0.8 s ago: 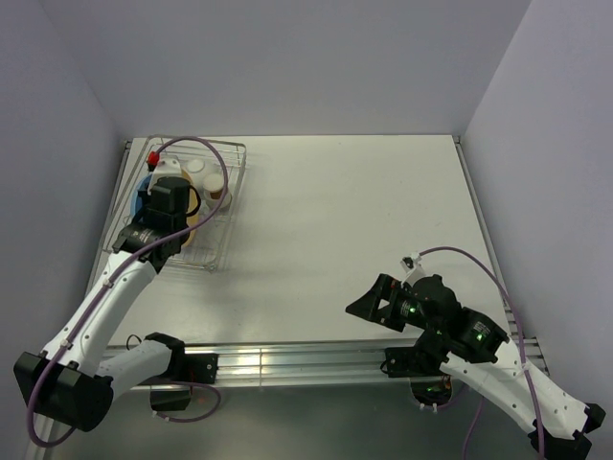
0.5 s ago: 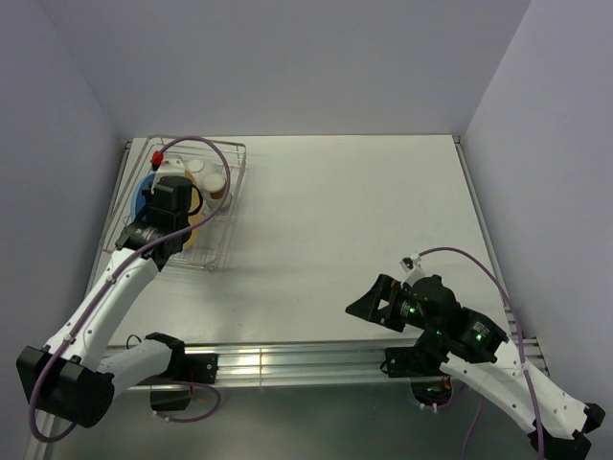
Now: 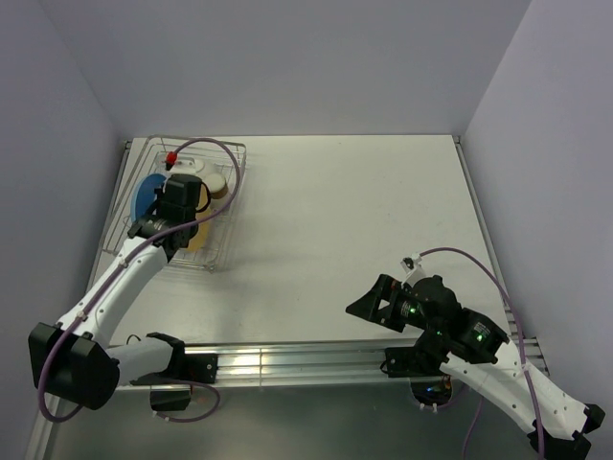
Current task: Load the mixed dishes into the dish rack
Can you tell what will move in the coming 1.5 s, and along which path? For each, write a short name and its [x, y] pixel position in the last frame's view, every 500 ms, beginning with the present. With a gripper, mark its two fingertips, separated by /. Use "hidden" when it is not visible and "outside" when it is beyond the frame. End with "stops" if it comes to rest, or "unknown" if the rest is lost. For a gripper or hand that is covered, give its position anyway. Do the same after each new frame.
robot's left gripper: [166, 212]/[167, 212] [174, 214]/[175, 214] [161, 219]/[196, 222] [169, 188]/[206, 188]

